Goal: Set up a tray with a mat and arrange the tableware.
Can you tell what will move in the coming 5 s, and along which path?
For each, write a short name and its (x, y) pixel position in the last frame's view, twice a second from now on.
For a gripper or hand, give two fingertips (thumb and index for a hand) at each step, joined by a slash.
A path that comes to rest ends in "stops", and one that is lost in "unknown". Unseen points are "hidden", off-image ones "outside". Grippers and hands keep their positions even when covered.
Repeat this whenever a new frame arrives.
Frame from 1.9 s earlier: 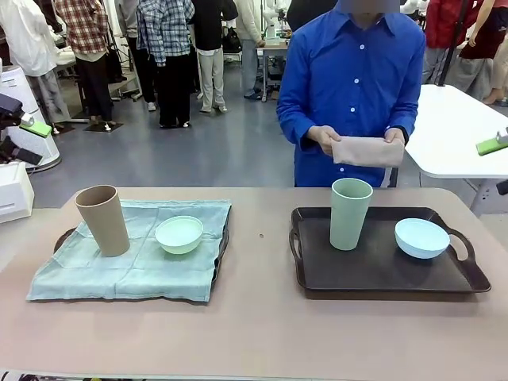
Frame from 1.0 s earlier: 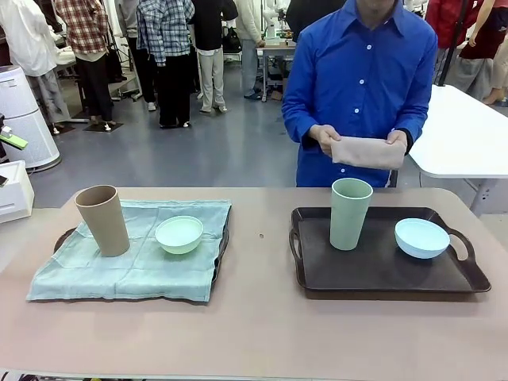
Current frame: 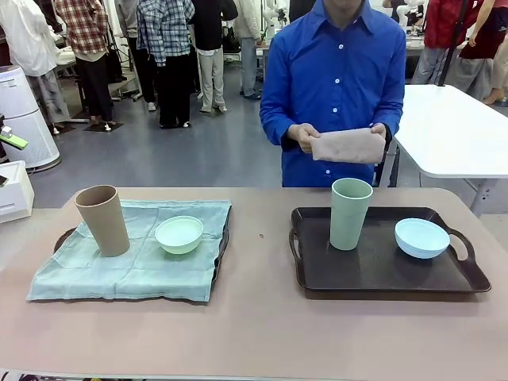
beige cloth mat: (348, 146) (347, 148) (346, 151) (343, 155) (341, 158) (336, 159) (335, 158) (341, 156) (348, 145) (332, 145) (319, 143)
hand on the left: (320, 136)/(317, 144) (329, 126)/(330, 141) (335, 119)/(340, 138) (333, 119)/(338, 135) (337, 120)/(338, 135) (332, 124)/(335, 137) (321, 122)/(327, 135) (304, 120)/(312, 135) (291, 116)/(297, 129) (294, 96)/(294, 107) (338, 90)/(335, 98)
hand on the right: (371, 131)/(376, 139) (355, 125)/(362, 132) (341, 120)/(350, 127) (341, 122)/(345, 132) (338, 124)/(343, 133) (339, 128)/(344, 137) (358, 132)/(364, 140) (387, 128)/(392, 138) (406, 117)/(410, 128) (396, 150)/(392, 161) (359, 112)/(356, 127)
robot's left gripper: (25, 149)/(6, 182) (25, 149)/(6, 182) (30, 145)/(10, 177) (85, 118)/(60, 130) (151, 164)/(131, 146) (222, 182)/(206, 165) (269, 171)/(247, 165) (262, 172)/(242, 164) (290, 169)/(279, 156) (299, 201)/(300, 185) (310, 204)/(316, 189)
robot's right gripper: outside outside outside outside outside/(493, 188) outside/(460, 215) (502, 238)/(455, 219) (501, 237)/(454, 218) (498, 207)/(452, 198) (479, 201)/(438, 196) (466, 208)/(428, 204)

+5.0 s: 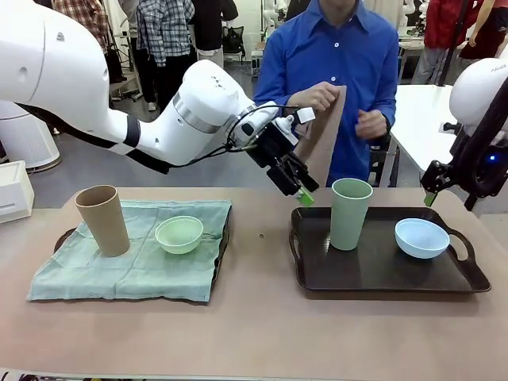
light blue bowl: (422, 238) (422, 238) (422, 238) (422, 238) (422, 238) (422, 238) (422, 238) (422, 238) (421, 238) (418, 237) (413, 233)
beige cloth mat: (319, 143) (335, 142) (350, 140) (339, 143) (332, 148) (328, 151) (322, 151) (324, 153) (332, 156) (338, 157) (341, 157)
hand on the left: (338, 90)/(335, 98) (336, 99)/(332, 108) (331, 107)/(328, 116) (326, 96)/(326, 106) (328, 95)/(325, 105) (331, 102)/(324, 111) (330, 106)/(323, 114) (333, 111)/(325, 118) (329, 116)/(322, 122) (305, 117)/(302, 124) (276, 115)/(279, 127)
hand on the right: (359, 112)/(356, 127) (357, 99)/(357, 110) (359, 90)/(361, 97) (364, 107)/(366, 113) (349, 109)/(350, 116) (334, 104)/(332, 112) (335, 107)/(331, 115) (337, 111)/(333, 118) (347, 115)/(345, 121) (375, 114)/(373, 122) (402, 109)/(404, 122)
robot's left gripper: (310, 204)/(316, 189) (328, 192)/(321, 175) (327, 191)/(318, 173) (323, 196)/(316, 177) (318, 210)/(319, 189) (324, 220)/(326, 201) (337, 235)/(340, 217) (345, 237)/(348, 219) (357, 228)/(357, 223) (358, 227)/(358, 223) (356, 228)/(357, 218)
robot's right gripper: (466, 208)/(428, 204) (461, 219)/(425, 212) (460, 220)/(425, 212) (454, 222)/(419, 215) (450, 227)/(416, 220) (452, 236)/(419, 228) (457, 235)/(422, 228) (452, 240)/(418, 234) (433, 245)/(430, 245) (435, 246)/(427, 244) (432, 242)/(430, 241)

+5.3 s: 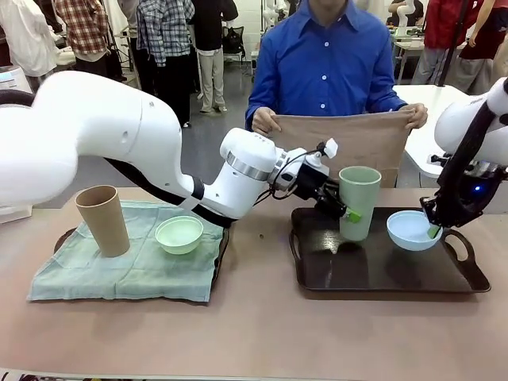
green cup: (358, 202) (373, 168) (378, 154) (377, 154) (376, 154) (376, 154) (376, 154) (376, 154) (376, 154) (374, 162) (366, 188)
light blue bowl: (414, 230) (451, 197) (472, 182) (473, 181) (474, 181) (474, 181) (474, 181) (474, 181) (474, 181) (468, 188) (445, 207)
beige cloth mat: (343, 157) (347, 142) (359, 159) (375, 201) (383, 227) (386, 243) (389, 259) stops
hand on the left: (275, 114)/(281, 130) (280, 90)/(277, 99) (288, 122)/(280, 127) (297, 196)/(289, 200) (297, 221)/(291, 227) (293, 215)/(289, 224) (289, 208)/(287, 221) (293, 194)/(287, 200) (292, 178)/(291, 184) (330, 161)/(326, 168) (342, 155)/(339, 163)
hand on the right: (400, 110)/(406, 123) (421, 81)/(417, 93) (449, 110)/(447, 121) (483, 183)/(480, 197) (483, 212)/(484, 226) (460, 210)/(467, 223) (437, 209)/(451, 220) (418, 191)/(432, 196) (401, 172)/(406, 180) (356, 161)/(352, 170) (350, 158)/(351, 167)
robot's left gripper: (359, 219)/(357, 203) (380, 181)/(374, 162) (377, 175)/(369, 152) (380, 176)/(372, 154) (379, 176)/(372, 154) (379, 176)/(372, 154) (380, 176)/(372, 154) (380, 176)/(372, 154) (380, 176)/(372, 154) (377, 180)/(370, 158) (366, 217)/(363, 194)
robot's right gripper: (434, 237)/(432, 237) (472, 200)/(470, 200) (494, 189)/(491, 189) (493, 189)/(491, 189) (493, 189)/(491, 189) (493, 189)/(491, 189) (493, 189)/(491, 189) (493, 189)/(491, 189) (493, 189)/(491, 189) (489, 193)/(487, 193) (456, 222)/(454, 221)

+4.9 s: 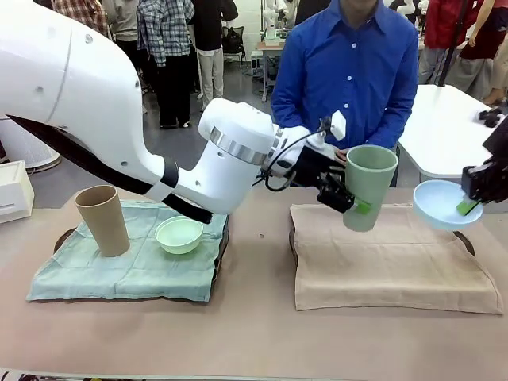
green cup: (367, 187) (362, 193) (357, 200) (352, 206) (350, 213) (349, 217) stops
light blue bowl: (447, 205) (437, 214) (426, 222) (419, 230) (423, 234) stops
hand on the left: (346, 155)/(343, 162) (327, 157)/(322, 165) (307, 160)/(302, 169) (289, 163)/(283, 173) (275, 169)/(270, 179) (268, 172)/(262, 183) (266, 173)/(261, 183) (263, 173)/(258, 185) (255, 178)/(250, 189) (251, 181)/(247, 191) (260, 182)/(255, 191)
hand on the right: (349, 156)/(350, 166) (351, 163)/(353, 172) (352, 169)/(355, 179) (353, 174)/(357, 185) (351, 178)/(356, 187) (350, 179)/(355, 188) (350, 179)/(355, 188) (344, 179)/(349, 188) (336, 181)/(341, 189) (335, 180)/(340, 189) (346, 181)/(351, 190)
robot's left gripper: (369, 209)/(365, 187) (356, 227)/(355, 203) (353, 227)/(352, 204) (354, 227)/(352, 205) (349, 234)/(347, 211) (349, 238)/(343, 215) (335, 236)/(327, 215) (295, 228)/(282, 212) (254, 190)/(234, 175) (232, 181)/(208, 166) (236, 183)/(212, 168)
robot's right gripper: (463, 214)/(461, 214) (443, 230)/(441, 230) (436, 231)/(434, 230) (436, 236)/(434, 236) (453, 238)/(426, 233) (456, 234)/(432, 231) (497, 214)/(470, 212) outside outside outside outside

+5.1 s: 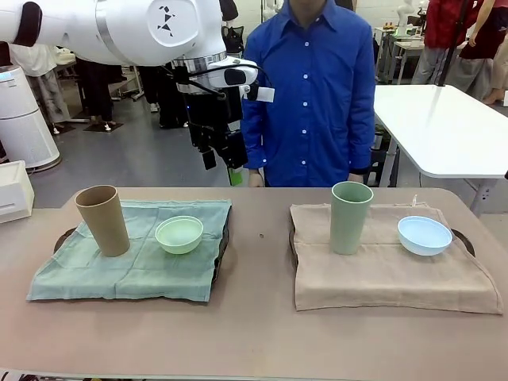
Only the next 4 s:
hand on the left: (262, 182)/(257, 191) (275, 183)/(270, 192) (275, 182)/(270, 192) (270, 182)/(265, 192) (268, 183)/(263, 192) (266, 183)/(261, 192) (264, 183)/(259, 193) (257, 184)/(253, 193) (252, 184)/(248, 194)
hand on the right: (348, 182)/(353, 190) (363, 185)/(367, 194) (361, 185)/(365, 194) (356, 185)/(360, 194) (353, 185)/(357, 194) (352, 185)/(356, 193) (350, 184)/(355, 193) (348, 181)/(354, 190) (347, 179)/(353, 187)
robot's left gripper: (236, 183)/(212, 168) (236, 182)/(212, 168) (220, 168)/(200, 163) (139, 144)/(121, 159) (67, 116)/(62, 146) (70, 117)/(75, 154) (62, 131)/(61, 176) stops

